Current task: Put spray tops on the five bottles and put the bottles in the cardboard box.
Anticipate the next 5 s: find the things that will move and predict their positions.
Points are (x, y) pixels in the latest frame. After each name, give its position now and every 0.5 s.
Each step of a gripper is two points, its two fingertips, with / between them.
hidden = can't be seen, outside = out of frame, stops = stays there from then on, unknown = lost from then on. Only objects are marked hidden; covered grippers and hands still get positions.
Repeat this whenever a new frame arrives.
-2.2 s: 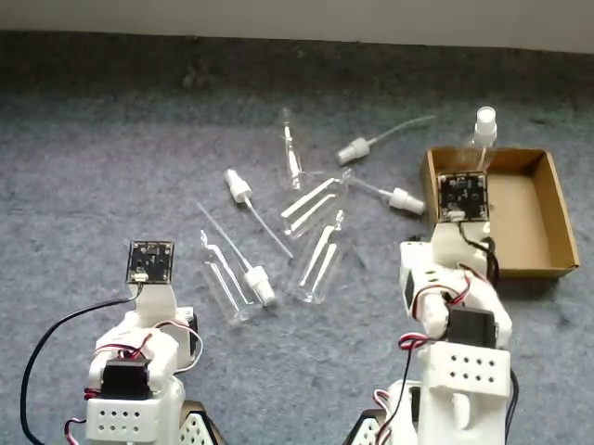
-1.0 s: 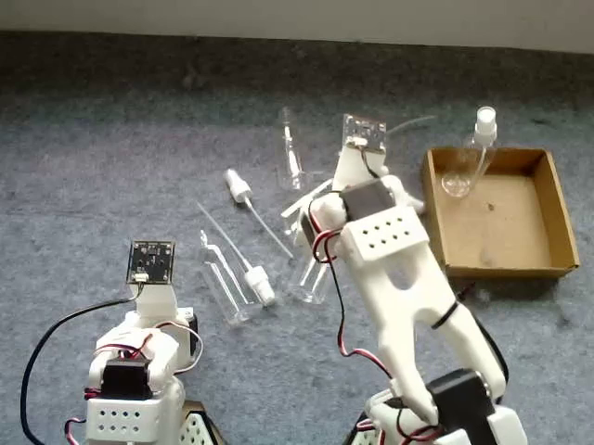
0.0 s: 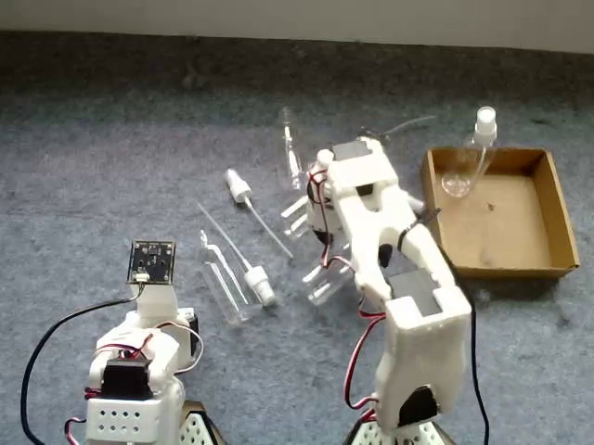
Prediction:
clear plastic bottle: (344, 263) (343, 268) (342, 273) (342, 279) (361, 309) (368, 295) (356, 285) (341, 278) (341, 277) stops
right gripper: (327, 250)/(362, 269) (327, 253)/(360, 276) (327, 255)/(359, 283) (327, 260)/(359, 291) (342, 299)/(379, 303) (347, 289)/(386, 282) (349, 266)/(386, 257) (350, 242)/(386, 232) (361, 245)/(398, 233) (373, 254)/(412, 241) (362, 283)/(399, 271)

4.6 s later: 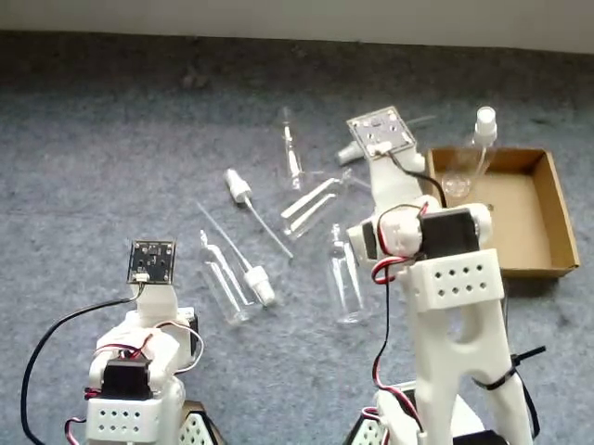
clear plastic bottle: (345, 276) (345, 276) (345, 276) (345, 276) (345, 276) (344, 278) (344, 279) (343, 283) (340, 286) (340, 277) (357, 273)
right gripper: (371, 256)/(410, 244) (362, 284)/(399, 273) (360, 293)/(397, 282) (358, 299)/(392, 289) (358, 299)/(392, 289) (358, 284)/(395, 274) (335, 271)/(377, 261) (323, 268)/(365, 265) (322, 273)/(360, 272) (322, 263)/(357, 260) (337, 263)/(372, 253)

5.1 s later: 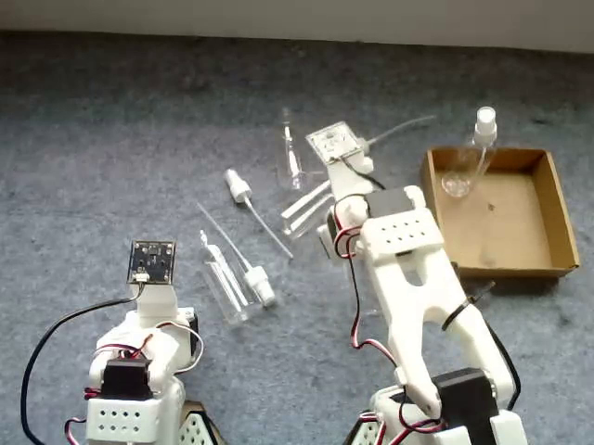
clear plastic bottle: (361, 272) (367, 299) (369, 303) (373, 304) (373, 302) (373, 303) (372, 280) (372, 257) (371, 234) (402, 238) (376, 248)
right gripper: (340, 263)/(375, 251) (343, 293)/(375, 275) (345, 297)/(377, 280) (349, 300)/(381, 282) (348, 298)/(381, 280) (349, 299)/(381, 282) (348, 279)/(386, 261) (347, 258)/(390, 240) (346, 237)/(394, 219) (371, 236)/(423, 232) (349, 244)/(398, 236)

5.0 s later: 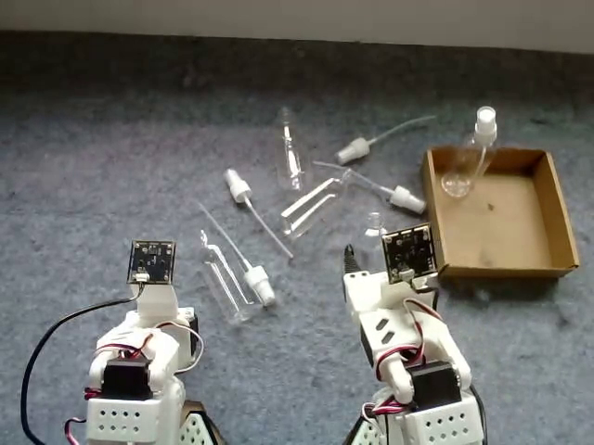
clear plastic bottle: (376, 248) (374, 259) (373, 254) (372, 233) (373, 229) (370, 228) (367, 228) stops
white spray top with tube: (251, 205) (251, 205) (251, 205) (251, 205) (251, 205) (251, 205) (251, 205) (252, 205) (252, 205) (251, 200) (248, 173)
left gripper: (160, 326)/(171, 326) (160, 326)/(171, 326) (151, 313)/(168, 312) (128, 280)/(162, 277) (126, 272)/(162, 269) (147, 234)/(185, 228) (187, 191)/(224, 181) (221, 195)/(257, 180) (224, 200)/(256, 187) (227, 191)/(249, 180) (225, 159)/(247, 148)
right gripper: (349, 244)/(398, 236) (347, 255)/(396, 247) (346, 249)/(394, 244) (344, 222)/(394, 224) (344, 218)/(393, 217) (344, 219)/(391, 214) (343, 223)/(387, 210) stops

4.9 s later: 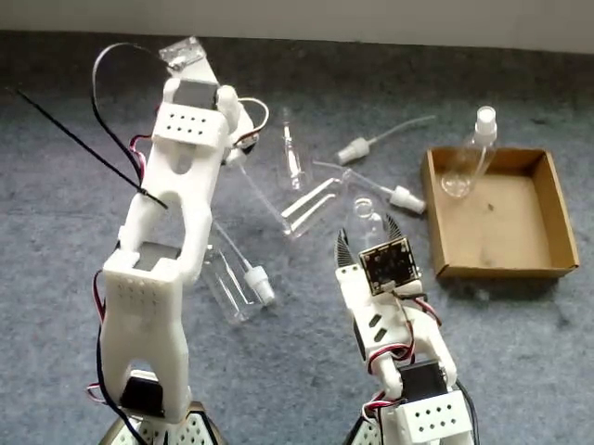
clear plastic bottle: (366, 232) (363, 223) (357, 223) (352, 223) (348, 223) (347, 220) (334, 223) stops
white spray top with tube: (247, 173) (251, 171) (260, 174) (269, 177) (280, 176) (295, 164) (308, 162) (294, 153) (307, 157) (308, 161) (305, 163)
left gripper: (224, 164)/(246, 152) (229, 139)/(253, 132) (239, 144)/(270, 143) (249, 148)/(287, 153) (259, 149)/(304, 160) (270, 135)/(323, 150) (291, 127)/(338, 147) (274, 117)/(321, 134) (290, 119)/(333, 136) (287, 119)/(335, 136) (278, 134)/(330, 143)
right gripper: (342, 228)/(386, 214) (337, 220)/(382, 206) (331, 219)/(376, 203) (324, 218)/(369, 201) (319, 215)/(365, 197) (316, 209)/(364, 189) (303, 222)/(345, 191) stops

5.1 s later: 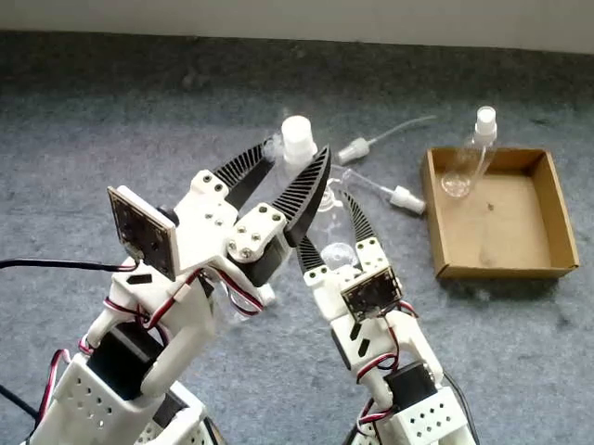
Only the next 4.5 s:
clear plastic bottle: (333, 225) (334, 222) (335, 222) (335, 222) (333, 230) (335, 233) (355, 228) (374, 224) (355, 229) (352, 231)
white spray top with tube: (304, 163) (308, 164) (318, 167) (317, 165) (314, 163) (324, 169) (340, 177) (347, 181) (339, 180) (342, 198)
left gripper: (276, 137)/(329, 145) (281, 140)/(332, 147) (293, 144)/(342, 150) (293, 142)/(340, 148) (289, 139)/(336, 145) (302, 144)/(347, 153) (316, 153)/(362, 164) (318, 156)/(366, 168) (314, 154)/(361, 164) (317, 174)/(359, 187)
right gripper: (301, 221)/(344, 192) (302, 221)/(345, 192) (303, 221)/(345, 192) (303, 221)/(345, 193) (303, 226)/(344, 199) (308, 228)/(349, 203) (328, 219)/(373, 196) (345, 212)/(392, 192) (327, 222)/(368, 200) (323, 221)/(366, 201)

